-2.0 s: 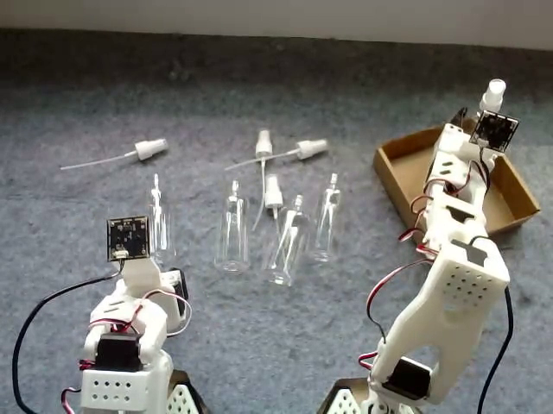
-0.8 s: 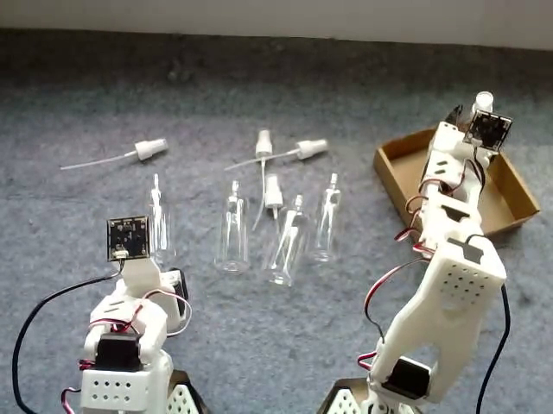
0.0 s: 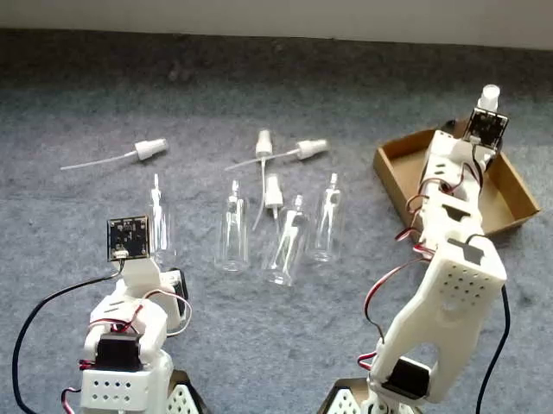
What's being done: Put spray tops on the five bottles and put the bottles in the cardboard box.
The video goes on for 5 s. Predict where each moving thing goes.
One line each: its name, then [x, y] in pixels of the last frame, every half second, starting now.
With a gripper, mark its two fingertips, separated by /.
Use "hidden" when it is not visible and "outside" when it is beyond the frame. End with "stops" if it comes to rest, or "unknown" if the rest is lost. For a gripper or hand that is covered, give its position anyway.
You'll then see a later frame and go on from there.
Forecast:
right gripper: [455, 120]/[493, 129] [466, 110]/[499, 124] [465, 113]/[500, 126] [467, 115]/[500, 129] [467, 124]/[500, 137] [466, 128]/[499, 140] [468, 112]/[501, 127] [465, 108]/[499, 124] [462, 114]/[496, 128] [465, 116]/[498, 131] [463, 122]/[499, 136]

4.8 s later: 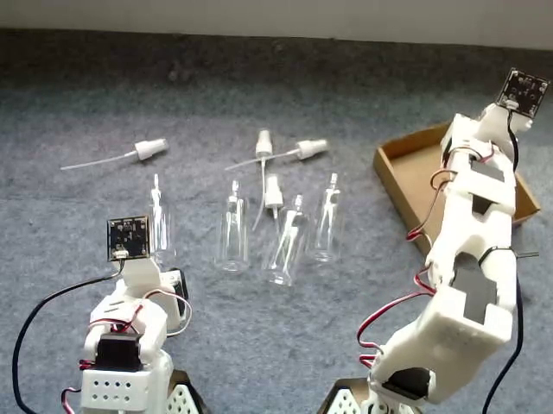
clear plastic bottle: [327, 222] [327, 222] [327, 222] [327, 222] [327, 222] [327, 222] [327, 222] [327, 222] [327, 222] [336, 229] [347, 234]
right gripper: [466, 118]/[499, 133] [459, 129]/[499, 141] [456, 137]/[501, 148] [449, 145]/[494, 154] [448, 153]/[495, 160] [388, 216]/[430, 216] [347, 191]/[388, 185] [334, 196]/[371, 193] [322, 203]/[355, 201] [328, 221]/[359, 223] [332, 229]/[364, 227]

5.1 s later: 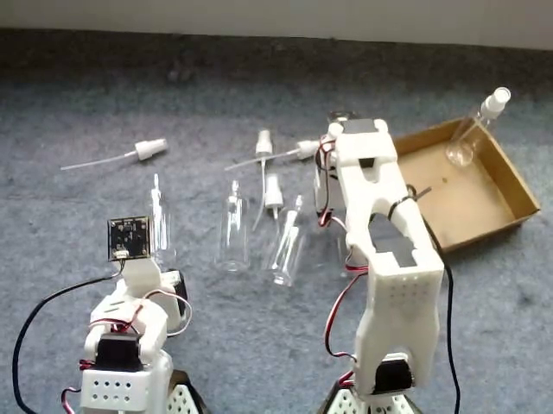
right gripper: [333, 230]/[365, 228] [337, 235]/[369, 224] [338, 226]/[371, 216] [340, 234]/[374, 223] [342, 241]/[378, 230] [343, 246]/[380, 235] [337, 239]/[373, 227] [336, 238]/[371, 225] [338, 239]/[370, 226] [343, 228]/[374, 216] [352, 219]/[385, 210]

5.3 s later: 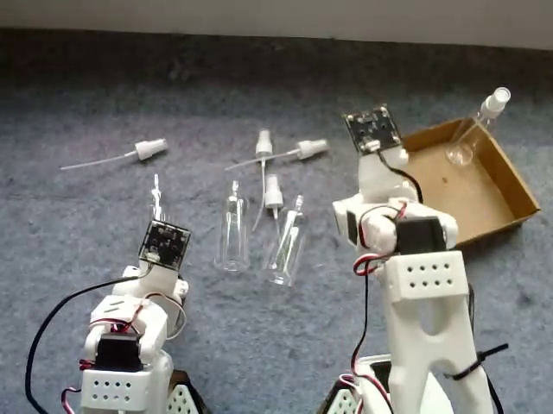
white spray top with tube: [131, 154] [131, 154] [131, 154] [131, 154] [131, 154] hidden [131, 154] [131, 154] [129, 155] [111, 175] hidden
left gripper: [149, 283]/[162, 290] [133, 262]/[149, 286] [118, 240]/[136, 278] [104, 215]/[122, 257] [95, 185]/[114, 228] [109, 142]/[127, 182] [133, 140]/[144, 173] [139, 133]/[149, 161] [141, 139]/[148, 160] [127, 160]/[133, 176] [115, 180]/[123, 195]
right gripper: [358, 231]/[391, 223] [348, 225]/[387, 221] [340, 221]/[383, 220] [340, 222]/[382, 221] stops

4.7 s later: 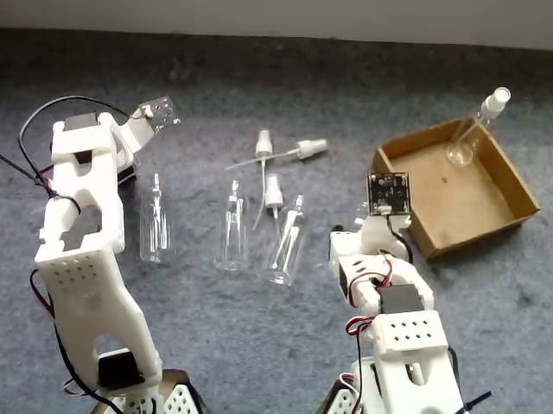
clear plastic bottle: [365, 239] [365, 239] [365, 239] [365, 239] [365, 239] [365, 239] [364, 236] [361, 233] [352, 233] [339, 228] [331, 210]
white spray top with tube: [99, 187] hidden hidden hidden hidden [72, 256] hidden hidden hidden [109, 173] [140, 160]
left gripper: [115, 171]/[123, 185] [115, 186]/[124, 201] [113, 212]/[122, 226] [111, 238]/[121, 251] [100, 242]/[113, 254] [84, 231]/[99, 242] [84, 222]/[103, 232] [88, 214]/[111, 221] [89, 185]/[115, 189] [91, 160]/[120, 159] [122, 148]/[153, 147]
right gripper: [338, 226]/[381, 224] [338, 226]/[381, 224] [338, 226]/[381, 224] [338, 226]/[381, 224] [338, 226]/[381, 224] [338, 226]/[381, 224] [336, 222]/[379, 220] [333, 217]/[376, 214] [324, 220]/[366, 215] [311, 216]/[353, 208] [304, 189]/[346, 181]

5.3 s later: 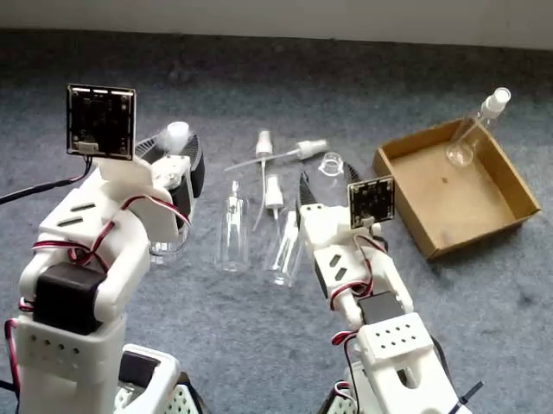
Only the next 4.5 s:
clear plastic bottle: [330, 197] [334, 201] [348, 207] [339, 222] [311, 223] [301, 225] [295, 228] stops
white spray top with tube: [180, 148] [194, 120] [187, 103] [235, 105] [247, 118] [267, 128] [273, 137] [278, 147] [282, 158] [276, 154]
left gripper: [162, 132]/[194, 133] [177, 102]/[213, 104] [165, 78]/[206, 79] [215, 82]/[257, 85] [220, 100]/[265, 103] [242, 110]/[285, 117] [251, 117]/[294, 128] [258, 128]/[299, 139] [266, 138]/[305, 150] [258, 134]/[298, 146]
right gripper: [303, 171]/[345, 162] [308, 180]/[351, 170] [325, 174]/[373, 166] [314, 193]/[361, 185] [281, 196]/[324, 181] [271, 203]/[313, 184] [264, 210]/[305, 187] stops

